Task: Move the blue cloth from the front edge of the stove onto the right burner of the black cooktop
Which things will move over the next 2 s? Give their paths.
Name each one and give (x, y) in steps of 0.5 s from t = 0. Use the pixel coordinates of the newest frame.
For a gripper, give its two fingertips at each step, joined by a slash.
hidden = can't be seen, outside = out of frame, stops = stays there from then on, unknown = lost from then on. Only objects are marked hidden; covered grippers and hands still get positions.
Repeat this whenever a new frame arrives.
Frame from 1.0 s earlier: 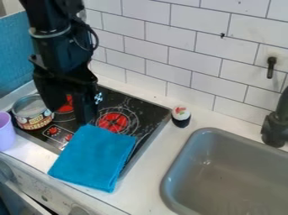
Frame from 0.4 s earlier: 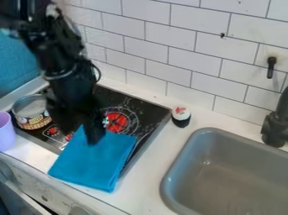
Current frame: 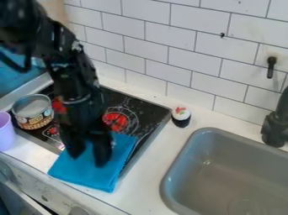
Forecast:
blue cloth: (93, 158) (104, 142) (115, 127) (114, 128) (113, 129)
black robot gripper: (74, 158)/(100, 166) (91, 138)/(115, 146) (108, 118)/(129, 127) (101, 116)/(123, 126) (95, 115)/(118, 125)

